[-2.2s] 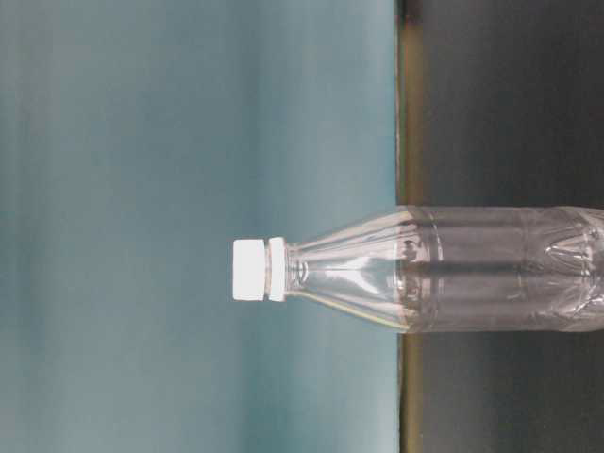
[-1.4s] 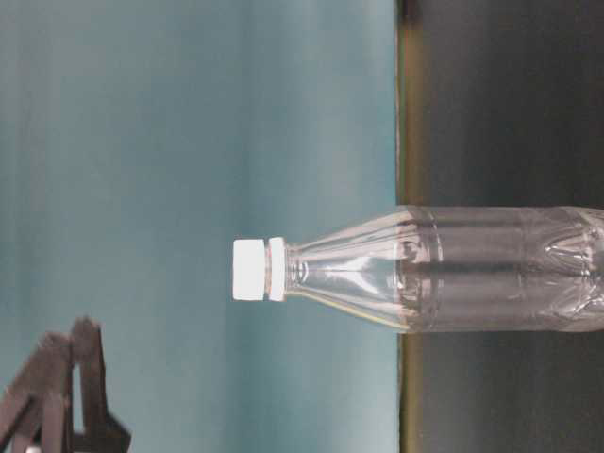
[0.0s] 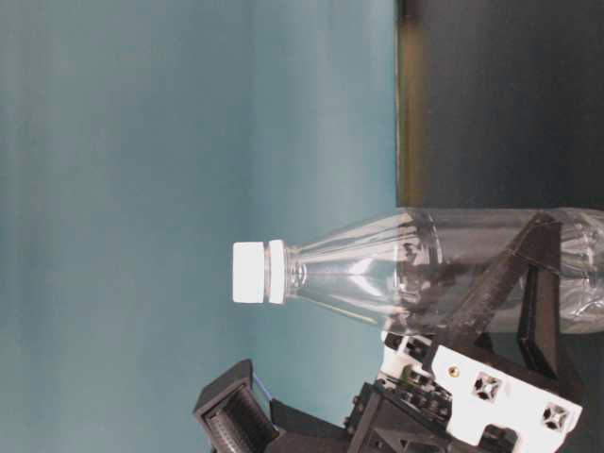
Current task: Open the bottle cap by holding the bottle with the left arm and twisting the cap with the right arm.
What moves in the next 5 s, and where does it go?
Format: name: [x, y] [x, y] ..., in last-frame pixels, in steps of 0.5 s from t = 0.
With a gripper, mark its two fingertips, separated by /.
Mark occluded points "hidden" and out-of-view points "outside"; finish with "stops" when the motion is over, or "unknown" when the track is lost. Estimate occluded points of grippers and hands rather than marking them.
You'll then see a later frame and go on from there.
left gripper: outside outside [127, 76]/[158, 77] [89, 228]/[144, 203] [121, 338]/[170, 265] [223, 315]/[247, 237] [248, 308]/[264, 238] [250, 301]/[255, 254] [249, 273]/[248, 266] [249, 260]/[245, 273] [198, 277]/[209, 261]
right gripper: [547, 215]/[493, 257] [551, 216]/[500, 247] [550, 216]/[504, 244] [551, 216]/[506, 246] stops

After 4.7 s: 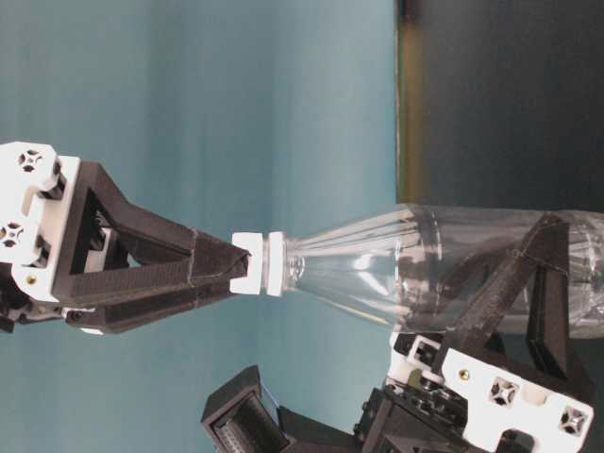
white bottle cap: [246, 263] [247, 266] [247, 267] [247, 267] [247, 267] [246, 266] [246, 268] [246, 274] stops
left gripper: [249, 262]/[245, 275] [163, 287]/[184, 251] [132, 308]/[164, 231] [200, 306]/[215, 230] [222, 285]/[227, 244] [244, 264]/[239, 259] [258, 251]/[246, 274] [259, 247]/[246, 289] [261, 245]/[246, 300] [261, 246]/[245, 302] [255, 238]/[229, 330]
right gripper: [555, 215]/[509, 243] [557, 216]/[510, 245] [558, 216]/[511, 245] [558, 216]/[511, 245] [559, 216]/[511, 245] [559, 216]/[511, 245] [560, 217]/[512, 246] [562, 220]/[514, 249] [564, 223]/[516, 252] stops

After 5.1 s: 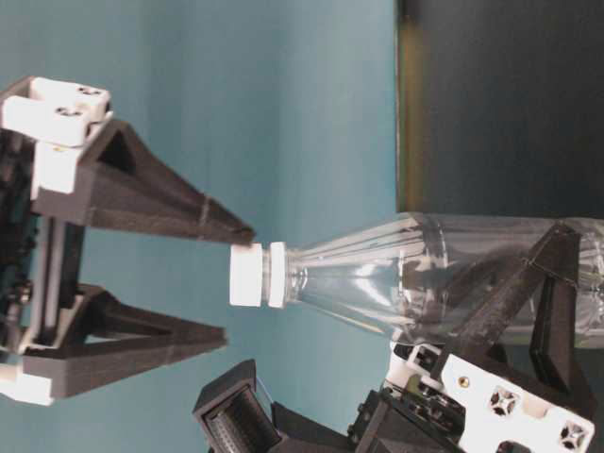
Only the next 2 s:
white bottle cap: [245, 275] [246, 276] [246, 283] [247, 290] [247, 291]
left gripper: [253, 236]/[225, 337] [181, 273]/[170, 337] [78, 328]/[117, 338] [66, 296]/[121, 286] [64, 214]/[123, 210]
right gripper: [566, 224]/[517, 253] [566, 225]/[517, 254] [569, 229]/[519, 258] [571, 234]/[521, 264] [572, 235]/[521, 265]

